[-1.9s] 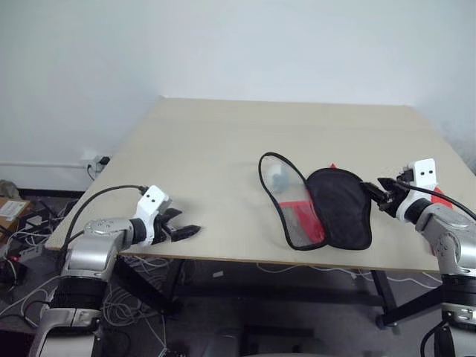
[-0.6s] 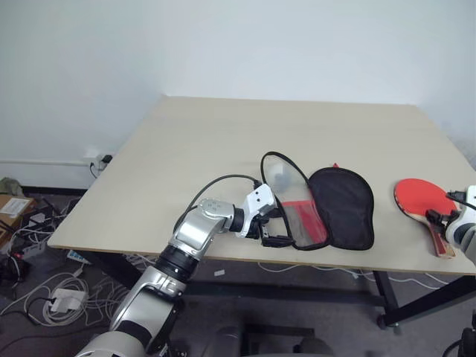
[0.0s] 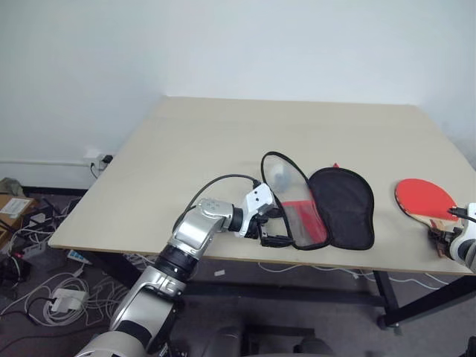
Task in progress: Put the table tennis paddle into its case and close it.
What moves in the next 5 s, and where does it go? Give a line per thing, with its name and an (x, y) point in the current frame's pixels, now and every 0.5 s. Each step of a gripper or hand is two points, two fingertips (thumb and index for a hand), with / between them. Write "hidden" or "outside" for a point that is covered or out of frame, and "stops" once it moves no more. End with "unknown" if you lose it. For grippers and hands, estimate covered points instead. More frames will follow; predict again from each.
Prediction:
red table tennis paddle: (427, 210) (426, 201) (364, 177) (346, 188) (345, 198) stops
red and black paddle case: (318, 205) (318, 205) (318, 205) (318, 205) (318, 205) (318, 205) (327, 204) (338, 204) (344, 204) stops
left gripper: (294, 241)/(286, 213) (286, 237)/(278, 210) (277, 237)/(268, 212) (275, 235)/(265, 212) (276, 234)/(265, 212) (277, 229)/(266, 208) (296, 228)/(284, 212) (320, 228)/(306, 218) (333, 222)/(321, 219) (337, 222)/(327, 221) (340, 221)/(330, 221)
right gripper: (429, 231)/(443, 228) (426, 220)/(439, 217) (367, 202)/(379, 198) (348, 212)/(360, 208) (347, 214)/(361, 212) (357, 165)/(379, 169) (375, 147)/(398, 156) (395, 139)/(415, 154) (400, 139)/(419, 156) (402, 141)/(422, 158) (404, 144)/(424, 161)

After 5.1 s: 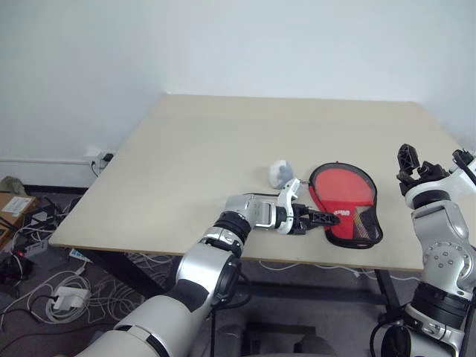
red table tennis paddle: (345, 199) (345, 199) (345, 199) (345, 199) (345, 199) (344, 199) (342, 200) (341, 201) (335, 206) (323, 222) (322, 228)
red and black paddle case: (344, 204) (344, 204) (344, 204) (344, 204) (344, 204) (343, 204) (341, 204) (341, 205) (335, 211) (324, 229) (324, 236)
blue and white plush zipper charm: (280, 175) (280, 175) (280, 175) (280, 175) (280, 175) (280, 175) (280, 175) (280, 175) (278, 176) (269, 185) (272, 186)
left gripper: (341, 220)/(330, 221) (331, 226)/(326, 225) (332, 231)/(326, 229) (295, 221)/(290, 215) (277, 206)/(272, 201) (278, 203)/(274, 198) (275, 202)/(271, 196) stops
right gripper: (405, 144)/(425, 161) (409, 152)/(430, 170) (382, 167)/(406, 178) (327, 196)/(355, 198) (312, 216)/(332, 199) (318, 219)/(324, 202) (317, 216)/(321, 205) (317, 216)/(321, 205) (320, 225)/(326, 208) (312, 248)/(324, 232) (300, 251)/(315, 239)

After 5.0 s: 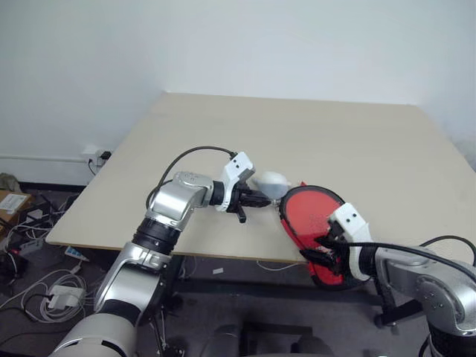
blue and white plush zipper charm: (272, 186) (272, 186) (272, 186) (273, 186) (274, 186) (274, 186) (277, 190) (281, 188) (288, 179) (294, 170) (306, 175)
left gripper: (271, 202)/(268, 197) (268, 183)/(263, 178) (267, 176)/(263, 174) (283, 183)/(271, 176) (280, 179)/(269, 176) (269, 174)/(260, 175) (281, 185)/(270, 184) (287, 186)/(277, 185) (291, 177)/(283, 176) (296, 167)/(289, 166) (309, 172)/(300, 168)
right gripper: (300, 251)/(315, 239) (303, 208)/(320, 205) (296, 203)/(312, 199) (295, 202)/(310, 198) (295, 203)/(310, 199) (295, 205)/(311, 199) (296, 205)/(311, 200) (297, 207)/(311, 201) (296, 210)/(309, 203) (296, 214)/(308, 205) (296, 217)/(307, 207)
human hand: outside outside outside outside outside outside outside outside outside (0, 119)/(16, 117) (0, 128)/(10, 127)

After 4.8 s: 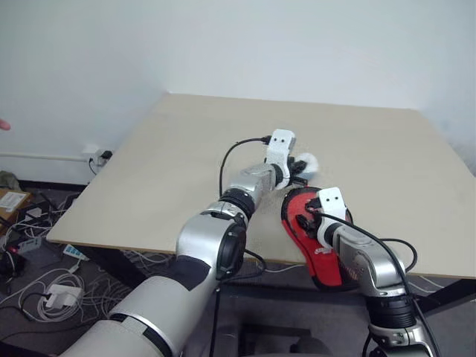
blue and white plush zipper charm: (305, 167) (307, 185) (301, 188) (305, 199) (304, 198) (302, 196) (301, 196) (297, 196) (294, 190) (308, 179) (331, 172)
left gripper: (306, 164)/(300, 162) (312, 184)/(301, 178) (307, 185)/(295, 176) (280, 184)/(275, 173) (295, 201)/(288, 191) (309, 219)/(301, 209) (321, 233)/(311, 224) stops
right gripper: (296, 216)/(307, 206) (296, 218)/(307, 208) (295, 220)/(308, 210) (302, 216)/(316, 205) (304, 206)/(317, 198) (306, 197)/(318, 191) (305, 191)/(315, 188) (299, 194)/(306, 191) (296, 187)/(302, 185) (311, 175)/(316, 173) (333, 168)/(339, 165)

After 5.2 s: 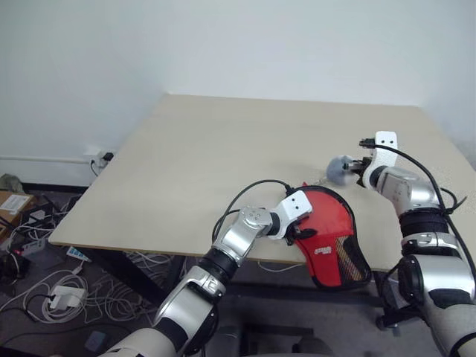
red table tennis paddle: (329, 228) (331, 229) (336, 232) (339, 234) (339, 234) (339, 234) (340, 234) (342, 236) (342, 236) (339, 235) (335, 234)
red and black paddle case: (330, 237) (332, 237) (337, 240) (340, 242) (340, 242) (340, 242) (340, 242) (342, 244) (342, 245) (340, 243) (335, 242)
blue and white plush zipper charm: (341, 170) (382, 199) (395, 231) (406, 260) (403, 250) (403, 252) (405, 264) (405, 286) (390, 298) (361, 297) (353, 306)
left gripper: (317, 232)/(309, 222) (318, 233)/(309, 223) (321, 235)/(312, 224) (324, 237)/(315, 225) (323, 236)/(314, 225) (323, 236)/(314, 225) (322, 237)/(314, 226) (324, 239)/(316, 227) (323, 239)/(315, 227) (320, 238)/(312, 225) (312, 235)/(304, 221)
right gripper: (343, 167)/(349, 164) (393, 198)/(397, 192) (408, 237)/(412, 230) (415, 278)/(422, 267) (404, 261)/(421, 240) (391, 257)/(412, 240) (401, 266)/(413, 255) (402, 290)/(412, 277) (404, 297)/(413, 279) (401, 286)/(410, 263) (392, 257)/(405, 236)

